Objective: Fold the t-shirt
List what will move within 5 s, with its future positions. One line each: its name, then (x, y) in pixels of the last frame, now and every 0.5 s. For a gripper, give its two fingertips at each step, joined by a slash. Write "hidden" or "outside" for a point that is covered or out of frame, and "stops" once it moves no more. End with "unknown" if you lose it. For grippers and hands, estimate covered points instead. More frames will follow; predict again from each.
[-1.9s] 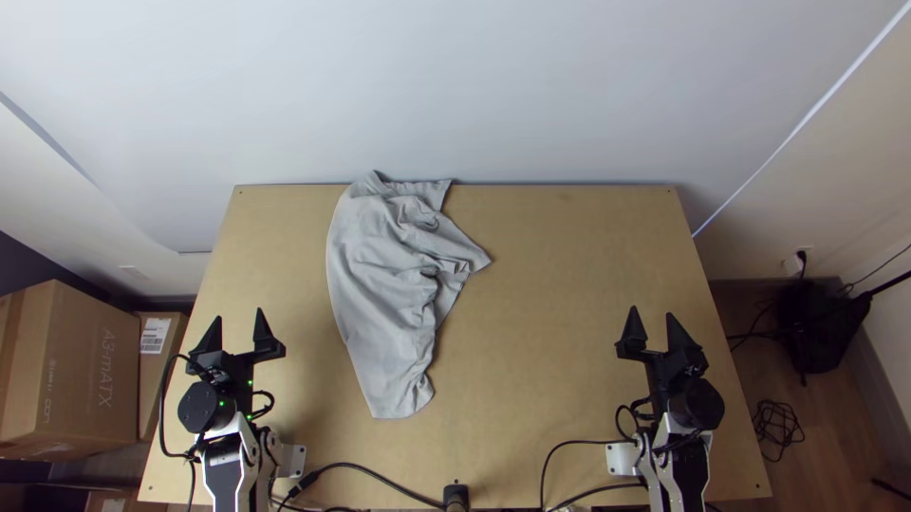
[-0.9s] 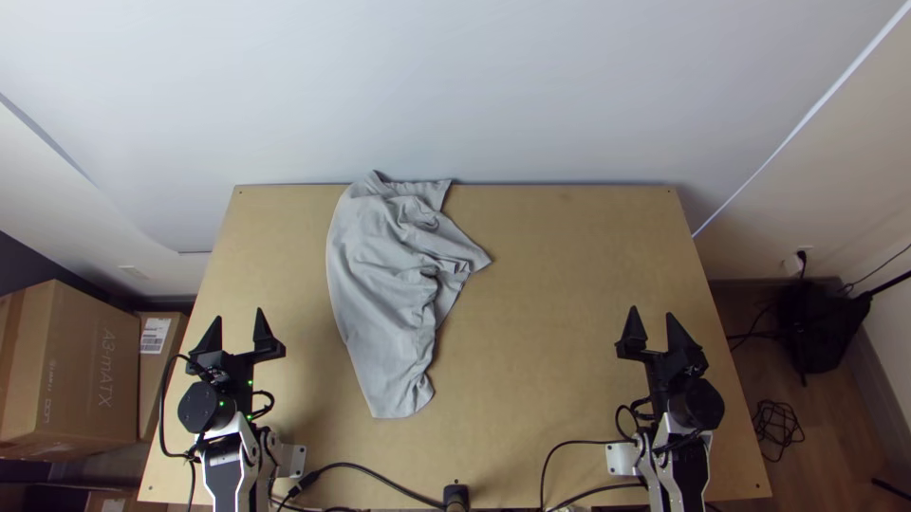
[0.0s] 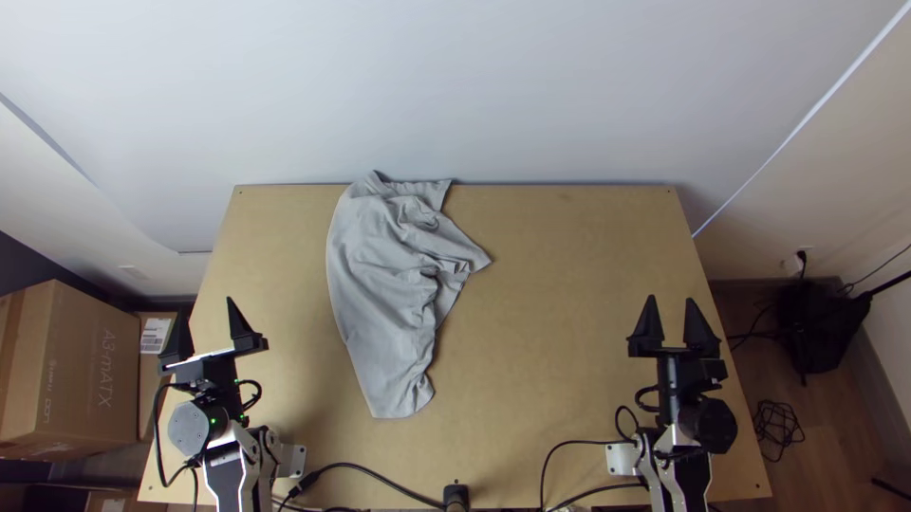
robot's left gripper: (188, 305)/(239, 296) (128, 251)/(192, 242) (140, 182)/(202, 178) (274, 241)/(322, 253) (342, 340)/(376, 365) (384, 378)/(412, 408) (388, 387)/(415, 417) (397, 393)/(424, 423) (403, 382)/(429, 413) (364, 363)/(395, 389) (300, 347)/(340, 361)
robot's right gripper: (648, 293)/(689, 296) (724, 252)/(775, 254) (721, 137)/(775, 144) (633, 136)/(679, 147) (593, 202)/(632, 219) (599, 216)/(636, 235) (595, 218)/(631, 238) (592, 218)/(627, 237) (591, 215)/(626, 234) (541, 202)/(577, 218) (467, 189)/(500, 202)

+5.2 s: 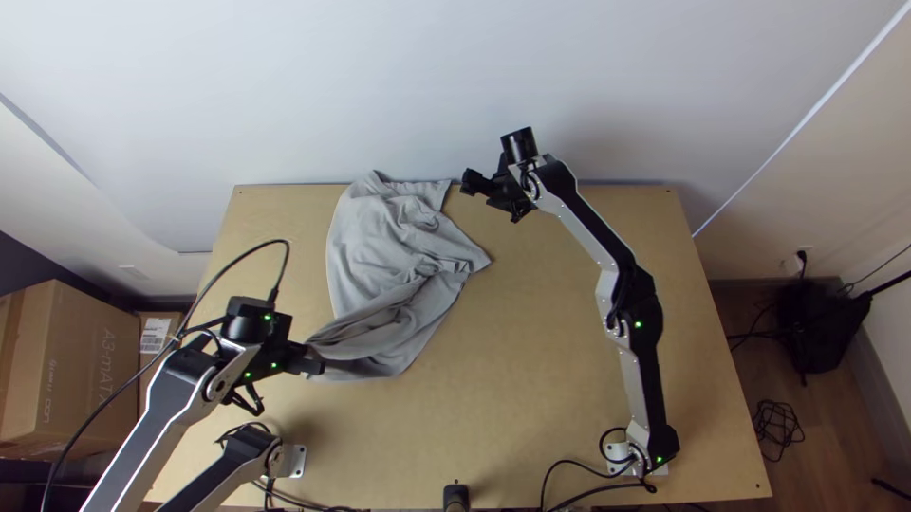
light grey t-shirt: (396, 277) (395, 275) (394, 274) (394, 274) (394, 274) (394, 274) (394, 273) (394, 273) (397, 266) (402, 252) (405, 232)
robot's left gripper: (288, 346)/(328, 357) (293, 344)/(299, 345) (279, 339)/(315, 345) (298, 341)/(298, 341) (296, 340)/(296, 340) (293, 340)/(299, 341) (294, 340)/(294, 340) (292, 339)/(292, 339) (275, 315)/(275, 315) (242, 273)/(242, 273) (174, 200)/(221, 193)
robot's right gripper: (455, 189)/(485, 201) (436, 200)/(464, 212) (424, 191)/(449, 205) (421, 209)/(447, 221) (408, 209)/(435, 220) (411, 214)/(437, 224) (412, 216)/(439, 225) (414, 219)/(441, 229) (426, 212)/(455, 223) (497, 181)/(529, 193) (592, 172)/(628, 183)

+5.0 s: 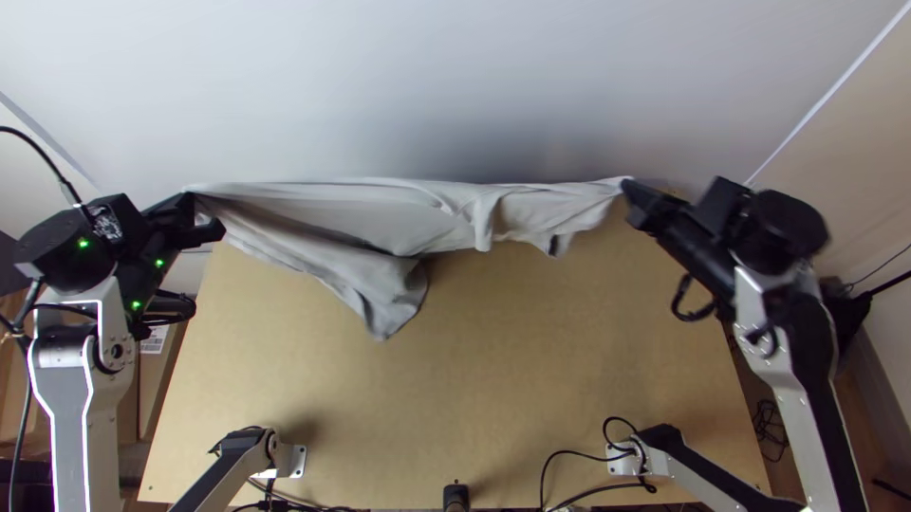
light grey t-shirt: (406, 230) (455, 270) (441, 412) (446, 387) (449, 368) (452, 334) (450, 316) stops
robot's left gripper: (194, 192)/(194, 192) (63, 218)/(63, 218) (10, 332)/(10, 332) (247, 293)/(247, 293) (301, 267)/(301, 267) (321, 222)/(321, 222) (304, 191)/(336, 186) (260, 166)/(295, 153) (246, 263)/(287, 255) (251, 342)/(295, 348) (253, 344)/(296, 356)
robot's right gripper: (604, 171)/(640, 182) (788, 224)/(820, 213) (909, 298)/outside (616, 260)/(649, 264) (558, 245)/(587, 256) (550, 204)/(577, 216) (562, 184)/(588, 197) (617, 150)/(644, 170) (647, 236)/(677, 259) (606, 328)/(637, 347) (576, 373)/(610, 390)

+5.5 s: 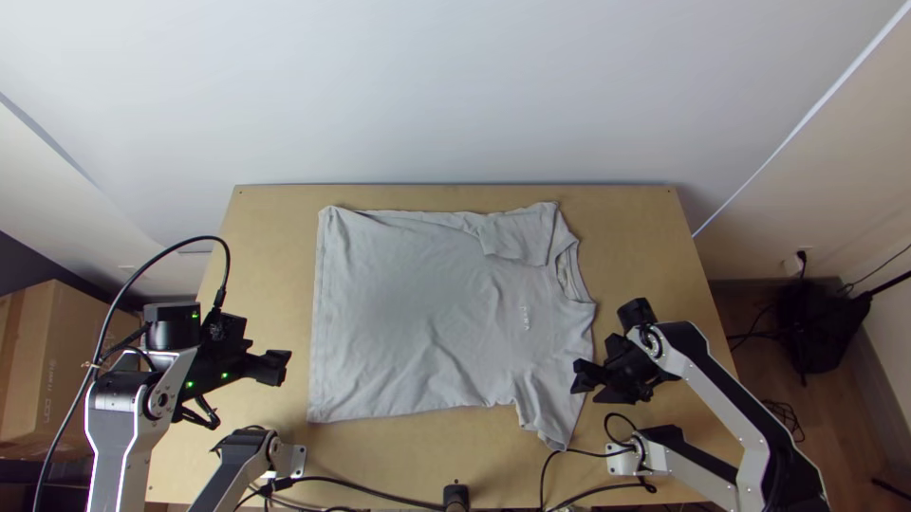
light grey t-shirt: (450, 313) (450, 313) (450, 313) (450, 313) (450, 313) (450, 313) (452, 313) (453, 292) (448, 244) (440, 189) (459, 167)
robot's left gripper: (253, 344)/(296, 357) (256, 350)/(297, 366) (287, 374)/(315, 407) (293, 396)/(316, 430) (303, 401)/(325, 434) (302, 404)/(324, 437) (303, 400)/(326, 432) (302, 346)/(336, 364) (287, 257)/(287, 257) (230, 153)/(230, 153) (159, 78)/(159, 78)
robot's right gripper: (563, 390)/(598, 401) (552, 396)/(588, 402) (552, 393)/(587, 397) (552, 390)/(587, 395) (552, 389)/(587, 394) (553, 388)/(587, 393) (557, 379)/(591, 385) (577, 353)/(611, 362) (607, 264)/(644, 271) (641, 139)/(685, 150) (706, 14)/(761, 33)

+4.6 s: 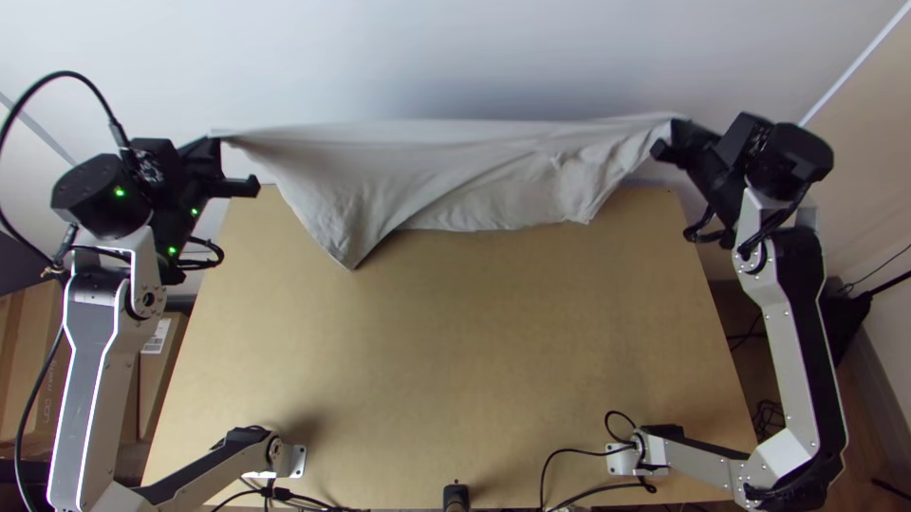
light grey t-shirt: (438, 178) (464, 164) (476, 220) (463, 337) (455, 366) (456, 354) (458, 332) (458, 310) (458, 303) (458, 303) (459, 311)
robot's left gripper: (217, 133)/(217, 133) (134, 72)/(134, 72) outside (136, 203)/(195, 201) (298, 255)/(298, 255) (301, 237)/(332, 239) (304, 217)/(338, 217) (323, 202)/(323, 202) (322, 200)/(322, 200) (321, 213)/(321, 213) (320, 231)/(320, 231)
robot's right gripper: (653, 107)/(699, 119) (729, 5)/(785, 24) outside (676, 175)/(719, 183) (587, 239)/(620, 251) (574, 232)/(605, 245) (564, 206)/(593, 219) (556, 188)/(585, 200) (555, 179)/(584, 192) (555, 187)/(586, 200) (563, 203)/(596, 216)

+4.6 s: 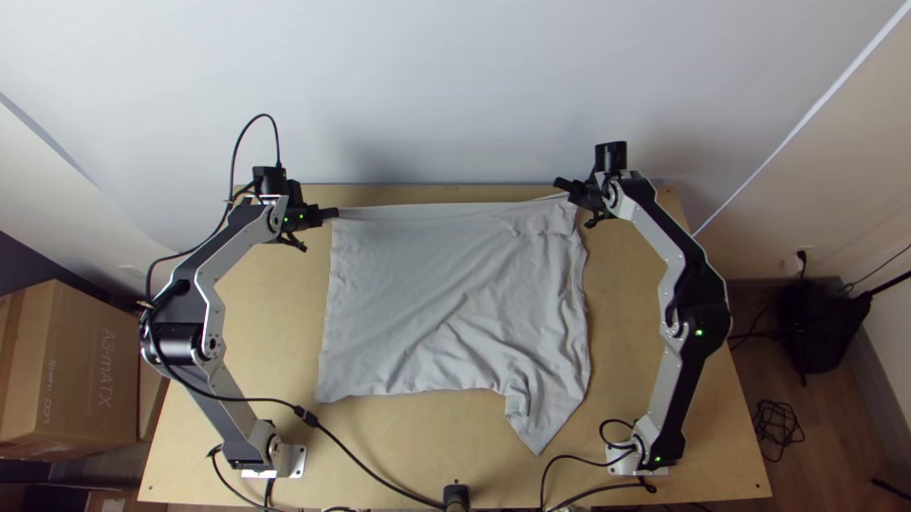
light grey t-shirt: (458, 303) (459, 314) (460, 321) stops
robot's left gripper: (307, 219)/(335, 215) (304, 238)/(337, 233) (307, 266)/(336, 263) (309, 277)/(343, 274) (288, 273)/(324, 269) (268, 276)/(307, 273) (265, 276)/(305, 273) (264, 276)/(304, 273) (269, 286)/(309, 286) (280, 354)/(316, 370) (291, 388)/(322, 409)
robot's right gripper: (558, 188)/(589, 201) (564, 210)/(597, 223) (564, 251)/(598, 263) (563, 268)/(596, 280) (585, 257)/(621, 271) (595, 333)/(636, 348) (561, 401)/(602, 409) (547, 417)/(587, 420) (540, 426)/(579, 424) stops

